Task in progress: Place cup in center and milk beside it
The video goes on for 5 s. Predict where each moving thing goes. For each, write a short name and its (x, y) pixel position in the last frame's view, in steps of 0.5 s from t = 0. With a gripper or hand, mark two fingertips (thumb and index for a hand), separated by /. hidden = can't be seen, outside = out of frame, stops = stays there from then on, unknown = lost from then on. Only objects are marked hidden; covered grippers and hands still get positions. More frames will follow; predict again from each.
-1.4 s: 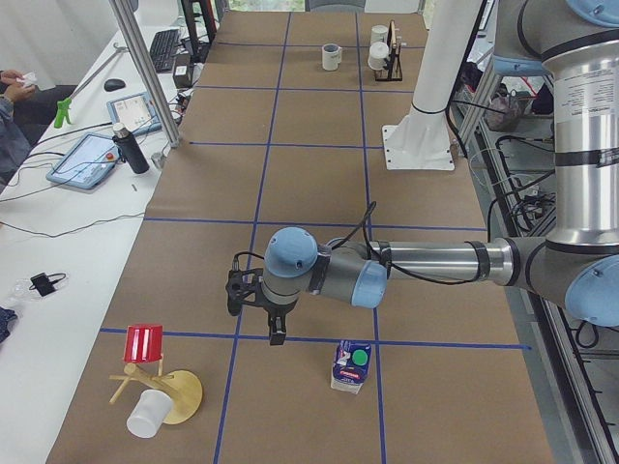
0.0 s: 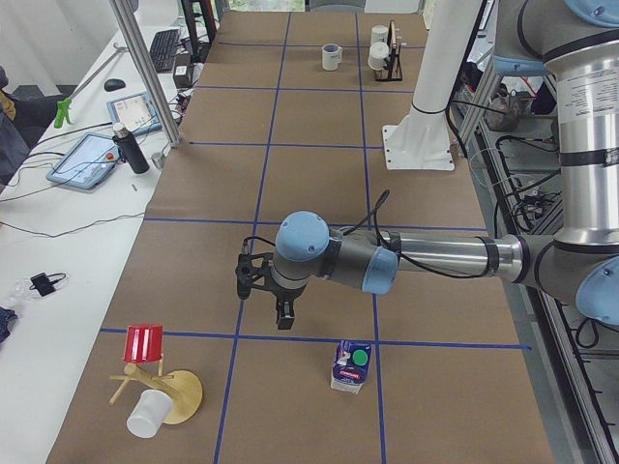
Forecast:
white mug: (331, 57) (331, 57) (331, 57) (331, 57) (331, 57) (319, 72) (307, 88) (291, 114) (277, 139) stops
hand on the left: outside outside outside (12, 52)/(16, 47) (30, 65)/(40, 69) (29, 69)/(39, 74) (27, 73)/(37, 78) outside outside outside outside
robot's left gripper: (280, 322)/(280, 286) (281, 322)/(281, 286) (281, 322)/(281, 286) (280, 322)/(280, 286) (279, 321)/(279, 285) (279, 321)/(279, 285) (278, 321)/(279, 284) (274, 320)/(276, 284) (276, 323)/(278, 287) (315, 349)/(319, 312) (344, 374)/(346, 336)
robot's right gripper: (305, 7)/(305, 2) (311, 24)/(310, 19) (322, 41)/(320, 35) (327, 49)/(324, 43) (328, 51)/(327, 48) (324, 47)/(324, 47) (310, 66)/(310, 66) (288, 110)/(288, 109) (279, 129)/(280, 128) (266, 122)/(273, 117) (263, 120)/(274, 112)

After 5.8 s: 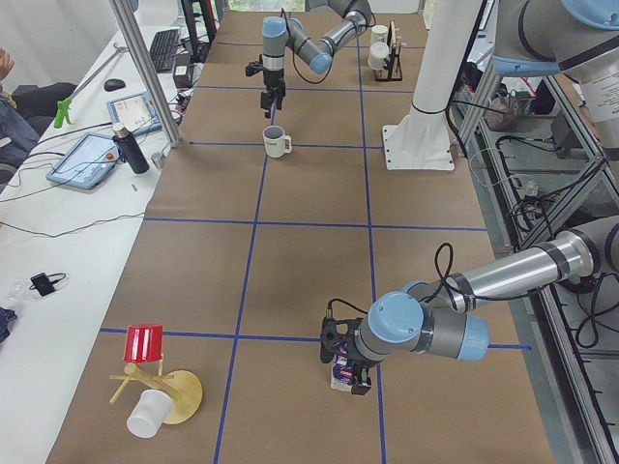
blue and white milk carton: (351, 366) (323, 338) (294, 310) (256, 247) (241, 197) (251, 172) (261, 147) (264, 138) stops
hand on the left: (3, 58)/(4, 49) (18, 68)/(22, 65) (33, 78)/(41, 81) (41, 78)/(50, 83) (38, 69)/(48, 72) (30, 58)/(40, 58) (22, 47)/(33, 44) (16, 40)/(24, 34) (10, 36)/(14, 28) (4, 31)/(5, 21) (13, 51)/(18, 38)
hand on the right: outside outside (79, 46)/(88, 50) (97, 29)/(106, 33) (106, 18)/(115, 22) (101, 20)/(109, 22) (95, 22)/(104, 21) (90, 29)/(98, 29) (85, 39)/(93, 41) (80, 49)/(88, 52) (67, 73)/(75, 77)
robot's left gripper: (352, 383)/(352, 346) (349, 373)/(349, 346) (311, 327)/(313, 310) (241, 246)/(243, 231) (239, 168)/(240, 158) (251, 133)/(251, 125) (259, 131)/(260, 123) (262, 129)/(262, 119) (262, 127)/(262, 110) (266, 139)/(268, 120) (261, 219)/(272, 198)
robot's right gripper: (266, 119)/(277, 111) (267, 118)/(277, 110) (273, 109)/(283, 102) (273, 80)/(281, 74) (274, 56)/(279, 49) (288, 41)/(290, 35) (290, 40)/(292, 34) (290, 41)/(292, 35) (290, 43)/(292, 37) (288, 43)/(291, 36) (286, 37)/(288, 30)

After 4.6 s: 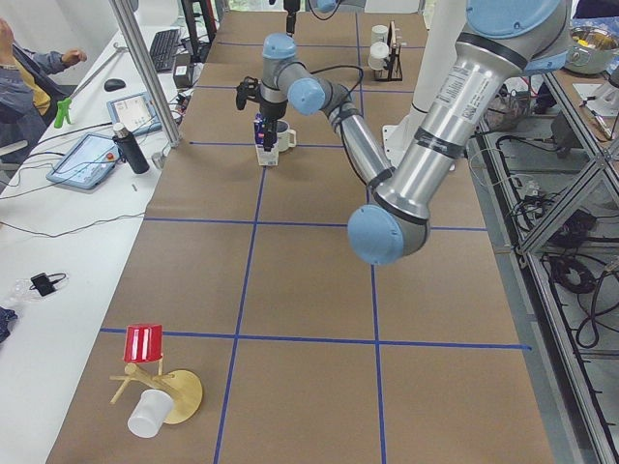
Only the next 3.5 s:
hand on the left: (3, 30)/(3, 19) (16, 57)/(22, 43) (27, 74)/(36, 63) (36, 81)/(45, 79) (45, 89)/(55, 95) (45, 99)/(55, 104) (47, 107)/(57, 112) (55, 112)/(63, 118)
hand on the right: (78, 51)/(87, 55) (64, 79)/(71, 83) (57, 92)/(64, 96) (56, 91)/(63, 96) (55, 91)/(63, 97) (58, 89)/(66, 93) (61, 88)/(69, 91) (63, 90)/(73, 89)
robot's left gripper: (267, 153)/(271, 133) (258, 239)/(270, 216) (253, 274)/(267, 245) (253, 273)/(266, 244) (251, 266)/(262, 236) (248, 262)/(261, 233) (248, 257)/(261, 228) (245, 250)/(259, 222)
robot's right gripper: (288, 42)/(290, 36) (286, 35)/(288, 28) (285, 28)/(285, 22) (282, 17)/(283, 11) stops

